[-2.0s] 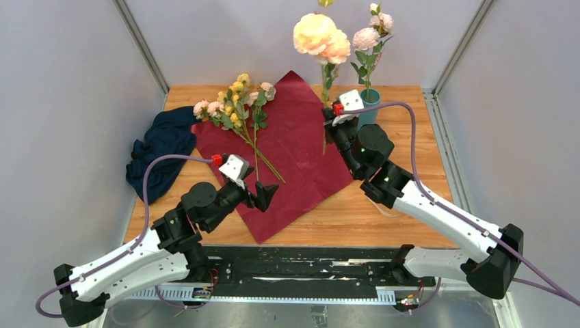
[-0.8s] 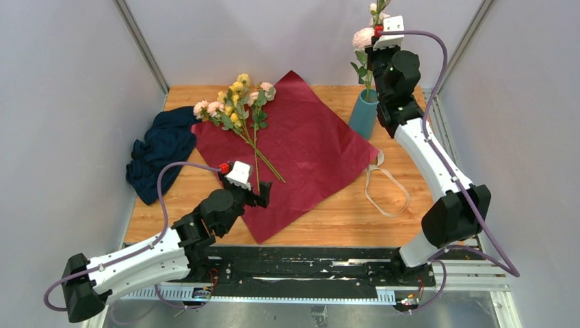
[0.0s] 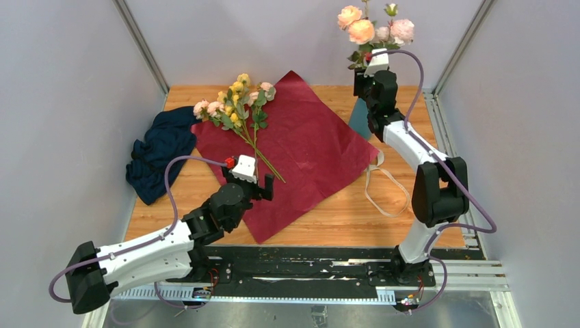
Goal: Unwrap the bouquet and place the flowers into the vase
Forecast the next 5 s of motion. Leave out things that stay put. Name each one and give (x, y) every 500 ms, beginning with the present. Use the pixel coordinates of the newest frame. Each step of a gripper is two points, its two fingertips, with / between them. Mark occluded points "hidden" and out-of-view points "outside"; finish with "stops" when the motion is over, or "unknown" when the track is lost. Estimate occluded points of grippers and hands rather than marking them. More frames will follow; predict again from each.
yellow flower stem: (244, 116) (244, 116) (244, 116) (244, 116) (244, 116) (244, 116) (244, 116) (243, 116) (246, 120) (252, 123) (256, 126)
robot's left gripper: (246, 166)/(274, 173) (244, 161)/(272, 162) (236, 153)/(260, 143) (226, 169)/(246, 154) (208, 181)/(227, 163) (205, 184)/(224, 167) (204, 185)/(224, 168) (203, 185)/(224, 168) (208, 185)/(228, 169) (221, 180)/(240, 166) (219, 180)/(238, 165)
robot's right gripper: (358, 78)/(372, 76) (368, 73)/(387, 72) (348, 85)/(368, 81) (304, 99)/(317, 93) (264, 122)/(275, 116) (249, 148)/(258, 141) (250, 157)/(258, 151) (257, 156)/(257, 156) (266, 155)/(266, 155) (284, 158)/(284, 158) (266, 149)/(275, 142)

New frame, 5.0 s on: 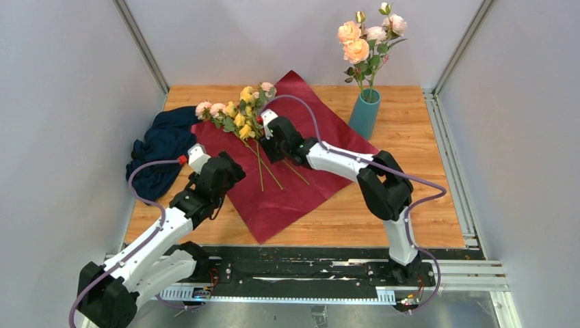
yellow flower stem: (256, 126) (256, 126) (256, 126) (256, 126) (254, 126) (250, 125) (256, 103) (342, 44) (376, 15) (380, 12) (381, 25)
robot's left gripper: (220, 180)/(239, 165) (215, 183)/(235, 169) (216, 185)/(235, 172) (214, 187)/(234, 173) (214, 187)/(233, 173) (213, 187)/(232, 173) (212, 185)/(232, 172) (212, 188)/(232, 175) stops
robot's right gripper: (268, 154)/(278, 147) (270, 139)/(277, 133) (266, 141)/(273, 134) (261, 150)/(268, 143) (261, 149)/(266, 144) (263, 149)/(263, 149) (268, 131)/(268, 131) (330, 81)/(330, 81) (383, 39)/(383, 39) (382, 29)/(382, 29) (381, 37)/(381, 37)

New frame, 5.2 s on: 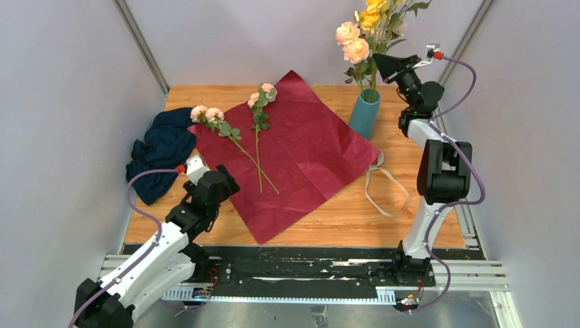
yellow flower stem: (381, 32) (385, 41) stops
pink rose stem with yellow bud: (260, 121) (260, 121) (260, 121) (260, 121) (260, 121) (260, 121) (258, 117) (248, 98) (232, 88) (213, 98) (224, 97)
robot's left gripper: (211, 189)/(232, 177) (214, 187)/(235, 176) (218, 187)/(238, 176) (226, 168)/(248, 156) (206, 181)/(227, 167) (206, 184)/(227, 170) (205, 184)/(227, 170) (221, 179)/(239, 171) (243, 163)/(258, 166) (254, 160)/(267, 165) (268, 167)/(268, 167)
robot's right gripper: (376, 53)/(376, 53) (370, 70)/(377, 69) (372, 79)/(380, 77) (291, 103)/(303, 95) (248, 140)/(261, 132) (249, 144)/(261, 136) (257, 146)/(257, 146) (266, 141)/(266, 141) (254, 133)/(254, 133) (244, 149)/(244, 149) (246, 154)/(246, 154)

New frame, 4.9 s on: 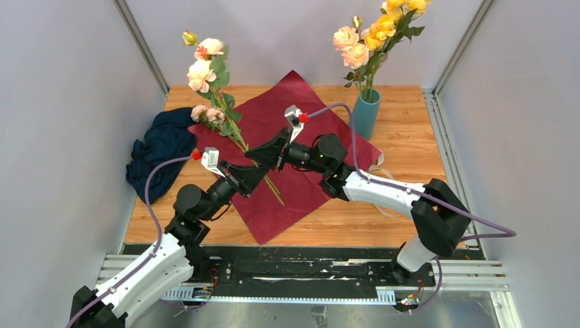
yellow flower stem: (388, 42) (388, 42) (388, 42) (388, 42) (388, 42) (388, 42) (388, 42) (388, 42) (399, 49) (411, 58) (417, 65)
pink rose stem with yellow bud: (219, 98) (237, 93) (248, 100) (241, 101) (250, 101) (288, 89) (342, 50) (394, 29) (421, 27) (429, 32) (419, 40)
robot's left gripper: (267, 166)/(267, 166) (267, 169)/(267, 169) (267, 175)/(267, 175) (266, 175)/(266, 175) (264, 175)/(264, 175) (245, 167)/(266, 173) stops
robot's right gripper: (245, 154)/(245, 154) (250, 154)/(252, 151) (251, 145)/(255, 138) (243, 142)/(248, 133) (245, 140)/(246, 139) (271, 134)/(271, 134) (322, 84)/(322, 83) (378, 50)/(379, 50) (413, 44)/(413, 44) (408, 45)/(408, 45) (383, 74)/(383, 74)

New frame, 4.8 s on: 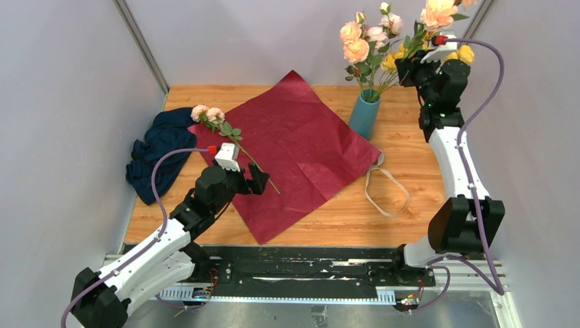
pink rose stem with yellow bud: (424, 38) (413, 42) (401, 45) (390, 49) stops
pale pink rose stem: (226, 137) (226, 137) (226, 137) (226, 137) (226, 137) (226, 137) (226, 137) (227, 135) (241, 124) (272, 97) (289, 94)
robot's left gripper: (245, 169)/(268, 173) (245, 170)/(268, 174) (245, 171)/(268, 174) (241, 171)/(265, 171) (231, 157)/(253, 143) (228, 152)/(242, 137) (229, 155)/(240, 144) (237, 145)/(237, 145) (244, 128)/(244, 128) (266, 122)/(266, 122) (280, 128)/(280, 128)
robot's right gripper: (397, 60)/(397, 60) (373, 75)/(374, 75) (362, 83)/(375, 82) (364, 87)/(385, 84) (357, 107)/(378, 102) (350, 117)/(370, 109) (346, 120)/(365, 112) (336, 125)/(354, 116) (315, 131)/(331, 121) (293, 129)/(307, 119) (275, 124)/(286, 114)

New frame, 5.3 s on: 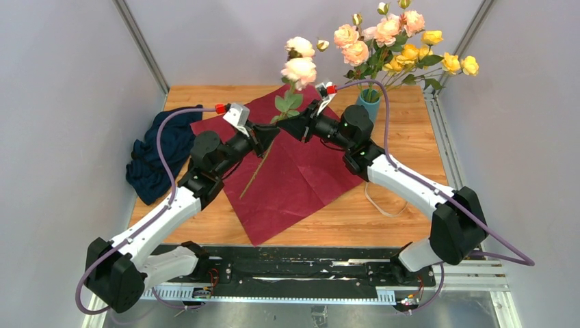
pale pink rose stem: (290, 94) (290, 86) (316, 47) (365, 29) (380, 25) (385, 25) (378, 36) (369, 47) (363, 56) stops
robot's left gripper: (280, 129)/(280, 129) (262, 128)/(282, 139) (261, 151)/(278, 159) (264, 154)/(281, 161) (266, 153)/(283, 160) (266, 153)/(284, 160) (266, 153)/(284, 160) (266, 154)/(284, 161) stops
robot's right gripper: (278, 121)/(278, 121) (281, 121)/(281, 121) (319, 75)/(319, 75) (374, 43)/(374, 43) (381, 44)/(381, 44) (389, 39)/(389, 39) (385, 52)/(385, 52) (372, 84)/(372, 84) (362, 89)/(378, 86) (370, 81)/(388, 77) (366, 85)/(384, 81)

